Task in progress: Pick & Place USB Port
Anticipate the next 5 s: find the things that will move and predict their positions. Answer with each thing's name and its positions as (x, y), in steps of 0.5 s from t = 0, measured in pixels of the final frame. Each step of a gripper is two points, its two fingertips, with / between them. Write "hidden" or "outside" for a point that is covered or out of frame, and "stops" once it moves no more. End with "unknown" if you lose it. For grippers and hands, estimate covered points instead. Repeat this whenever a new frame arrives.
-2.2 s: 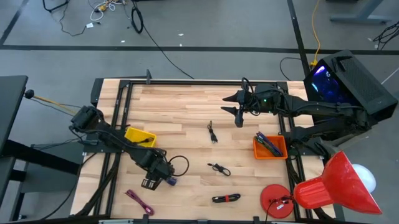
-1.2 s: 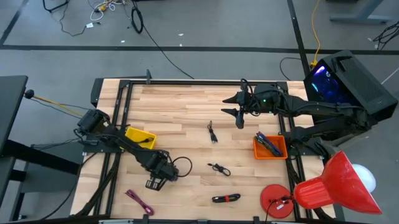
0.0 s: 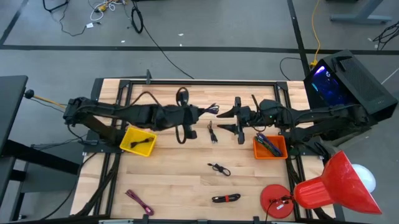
purple cable bundle: (209, 110) (216, 113) (223, 116) (220, 114) (239, 110) (261, 126) (264, 133) (266, 141) stops
robot's left gripper: (204, 110)/(205, 111) (217, 114)/(218, 115) (222, 119)/(222, 120) (220, 115)/(220, 118) (207, 112)/(207, 115) (196, 108)/(197, 111) (193, 108)/(193, 111) stops
robot's right gripper: (217, 125)/(217, 117) (217, 119)/(218, 111) (217, 116)/(218, 110) (218, 112)/(218, 111) (234, 109)/(234, 108) (256, 123)/(256, 123) (267, 133)/(268, 132) (271, 141)/(271, 140) (267, 143)/(268, 141) (267, 142)/(270, 137) (254, 130)/(257, 125)

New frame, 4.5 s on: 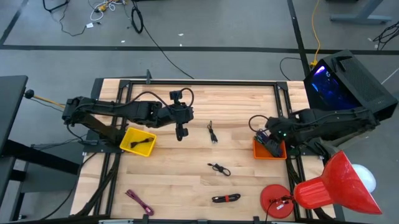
robot's right gripper: (267, 142)/(270, 137) (254, 130)/(257, 125) (229, 127)/(231, 121) (218, 131)/(221, 126) (213, 135)/(215, 130) (211, 137)/(213, 132) (210, 138)/(212, 133) (210, 138)/(211, 134) (213, 138)/(214, 133) (214, 137)/(216, 133) (214, 140)/(215, 136)

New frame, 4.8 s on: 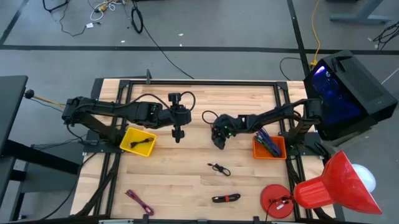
small black USB cable: (213, 133) (213, 133) (213, 133) (212, 133) (210, 133) (207, 132) (208, 123) (211, 117) (213, 118) (212, 118) (210, 121)
robot's left gripper: (189, 111)/(189, 114) (189, 110)/(189, 113) (189, 110)/(189, 113) (189, 111)/(189, 114) (189, 111)/(189, 114) (189, 111)/(189, 114) (189, 113)/(189, 116) (203, 118)/(203, 121) (208, 115)/(208, 121) (216, 115)/(216, 124) (216, 121)/(216, 122)
robot's right gripper: (213, 140)/(215, 135) (213, 138)/(213, 138) (218, 139)/(219, 136) (216, 138)/(218, 132) (216, 140)/(217, 137) (215, 140)/(215, 140) (215, 128)/(215, 128) (217, 122)/(217, 122) stops

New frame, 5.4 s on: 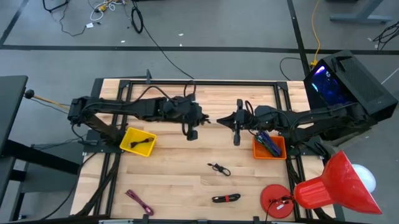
small black USB cable: (205, 119) (162, 139) (154, 140) (146, 141) hidden hidden (143, 139) stops
robot's left gripper: (208, 119)/(209, 119) (165, 123)/(165, 124) (147, 134)/(147, 135) (138, 139)/(139, 140) (135, 135)/(137, 140) (138, 134)/(142, 141) (140, 161)/(141, 168) (139, 185)/(138, 193) (137, 197)/(135, 205) (140, 196)/(138, 204) (140, 198)/(138, 206)

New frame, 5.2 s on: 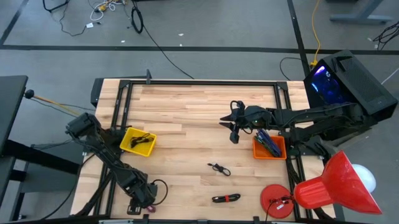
magenta cable bundle: (142, 203) (141, 204) (160, 182) (184, 141) (198, 126) (209, 118) (216, 113) (217, 113) (218, 112) (240, 112) (259, 127)
robot's left gripper: (140, 200)/(138, 205) (141, 204)/(141, 204) (156, 180)/(156, 180) (180, 136)/(180, 137) (196, 115)/(197, 115) (208, 111)/(208, 112) (215, 113)/(215, 113) (217, 115)/(217, 115) (217, 112)/(217, 117) (208, 106)/(209, 111) (201, 109)/(202, 114)
robot's right gripper: (220, 123)/(220, 120) (220, 123)/(220, 120) (220, 123)/(221, 120) (218, 123)/(218, 119) (216, 121)/(216, 117) (217, 118)/(217, 112) (217, 115)/(218, 107) (218, 112)/(218, 109) (218, 110)/(218, 110) (239, 107)/(239, 107) (259, 123)/(259, 123)

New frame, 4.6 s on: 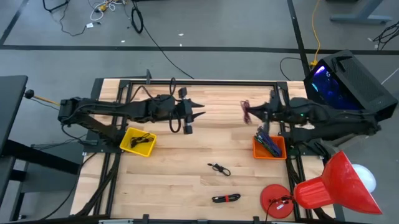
magenta cable bundle: (246, 112) (262, 131) (267, 138) (268, 141) stops
robot's left gripper: (205, 107)/(206, 112) (200, 110)/(200, 115) (198, 112)/(198, 117) stops
robot's right gripper: (246, 110)/(246, 110) (261, 126)/(261, 126) (266, 132)/(266, 132) (266, 142)/(266, 142) (265, 143)/(266, 141) (260, 141)/(261, 138) (240, 157)/(240, 153) (235, 171)/(235, 167) (232, 176)/(232, 172) stops

